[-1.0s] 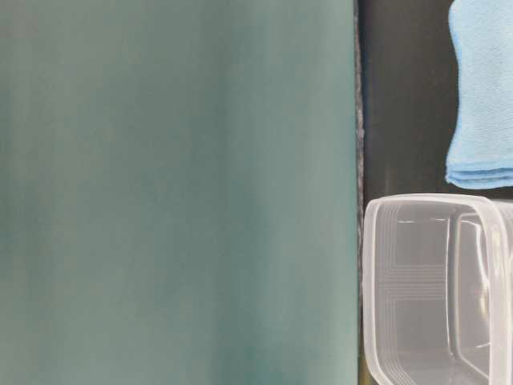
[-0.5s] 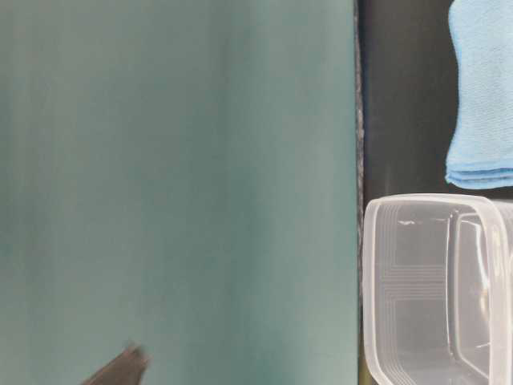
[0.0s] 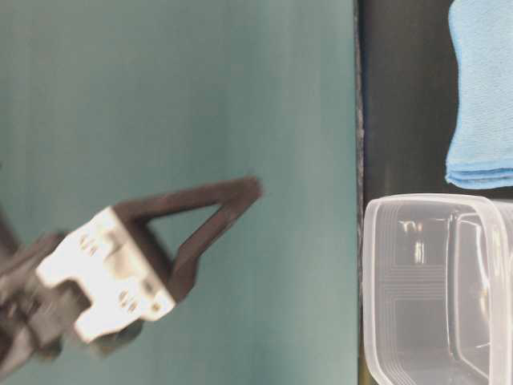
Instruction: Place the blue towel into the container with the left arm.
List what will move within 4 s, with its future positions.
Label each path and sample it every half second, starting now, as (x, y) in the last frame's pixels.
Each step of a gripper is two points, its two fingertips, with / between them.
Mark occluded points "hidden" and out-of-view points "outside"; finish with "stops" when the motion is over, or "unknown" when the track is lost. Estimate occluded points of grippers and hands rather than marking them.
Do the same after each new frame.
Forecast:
blue towel: (484, 94) (484, 94) (487, 90) (481, 99) (430, 173) (380, 247) (404, 284) (449, 277) (470, 274)
black robot gripper: (253, 180)/(261, 190) (448, 40)/(472, 56) (482, 34)/(495, 45) (497, 48)/(500, 53) (429, 146)/(433, 152) (361, 244)/(366, 252) (366, 290)/(374, 301) (338, 281)/(358, 298) (200, 310)/(217, 322)

